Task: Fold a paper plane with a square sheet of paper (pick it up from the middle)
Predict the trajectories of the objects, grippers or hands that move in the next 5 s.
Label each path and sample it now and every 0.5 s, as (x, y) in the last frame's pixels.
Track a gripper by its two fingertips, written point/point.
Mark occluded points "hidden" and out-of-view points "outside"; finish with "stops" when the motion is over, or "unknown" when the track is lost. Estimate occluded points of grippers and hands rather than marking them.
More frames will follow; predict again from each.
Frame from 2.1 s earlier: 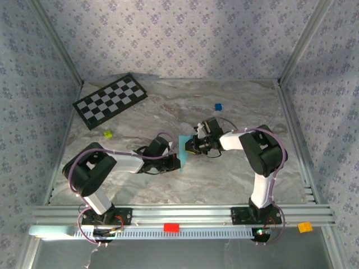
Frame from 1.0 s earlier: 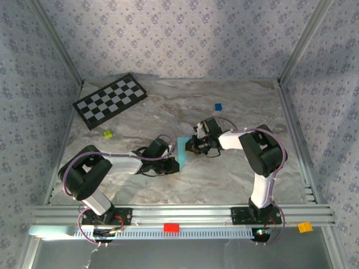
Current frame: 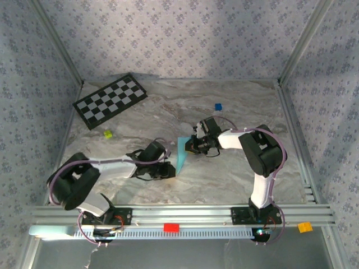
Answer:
robot's left gripper: (173, 175)/(175, 175) (180, 157)/(181, 157) (184, 159)/(185, 159) (183, 161)/(183, 161) (183, 164)/(183, 164) (182, 165)/(182, 165) (182, 165)/(182, 165) (182, 165)/(182, 165) (180, 168)/(181, 168) (182, 165)/(184, 164) (179, 176)/(180, 176)
robot's right gripper: (185, 151)/(185, 151) (185, 151)/(185, 151) (185, 151)/(185, 151) (185, 150)/(186, 151) (186, 147)/(186, 147) (186, 151)/(187, 151) (194, 140)/(195, 140) (185, 145)/(186, 145) (186, 154)/(186, 154) stops

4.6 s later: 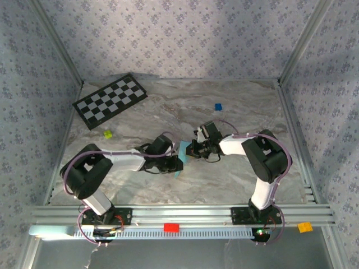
robot's left gripper: (182, 169)/(183, 169) (178, 177)/(179, 177) (182, 166)/(184, 165) (184, 166)/(184, 166) (185, 166)/(185, 166) (185, 167)/(185, 167) (184, 167)/(184, 167) (184, 167)/(184, 167) (180, 164)/(183, 163) (171, 158)/(175, 157) (174, 166)/(178, 164)
robot's right gripper: (186, 154)/(186, 154) (186, 154)/(186, 154) (186, 154)/(187, 154) (187, 153)/(187, 153) (186, 147)/(186, 147) (198, 136)/(198, 136) (187, 145)/(188, 145) (194, 142)/(194, 142) (195, 136)/(196, 137) (192, 150)/(194, 151) (192, 154)/(194, 155)

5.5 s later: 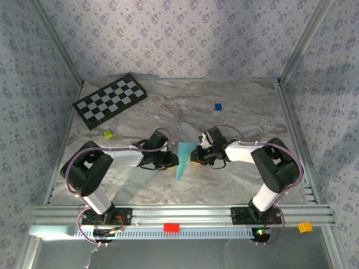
light blue folded paper: (183, 156) (184, 156) (185, 156) (176, 156) (166, 157) (165, 159) (166, 160) (166, 160) (166, 160) (171, 157) (175, 152)
robot's left gripper: (175, 166)/(179, 164) (180, 166)/(183, 165) (182, 165)/(184, 164) (178, 160)/(178, 160) (162, 159)/(162, 159) (162, 162)/(162, 162) (163, 162)/(164, 162) (162, 164)/(164, 163) (162, 165)/(164, 165) (167, 160)/(171, 160) (170, 157)/(176, 157)
robot's right gripper: (190, 160)/(192, 161) (189, 161)/(191, 162) (189, 161)/(190, 162) (190, 159)/(192, 160) (193, 156)/(196, 157) (193, 156)/(195, 157) (192, 157)/(195, 158) (192, 157)/(195, 158) (192, 158)/(195, 159) (198, 149)/(201, 150) (220, 137)/(227, 139)

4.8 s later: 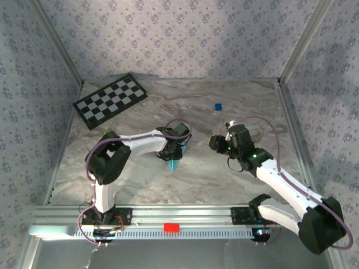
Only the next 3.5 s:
robot's left gripper: (170, 157)/(175, 157) (169, 156)/(177, 155) (162, 143)/(174, 141) (105, 138)/(124, 131) (97, 136)/(116, 132) (99, 133)/(118, 130) stops
robot's right gripper: (211, 141)/(217, 142) (229, 136)/(239, 139) (247, 132)/(261, 136) (242, 129)/(255, 130) (239, 129)/(258, 130) stops

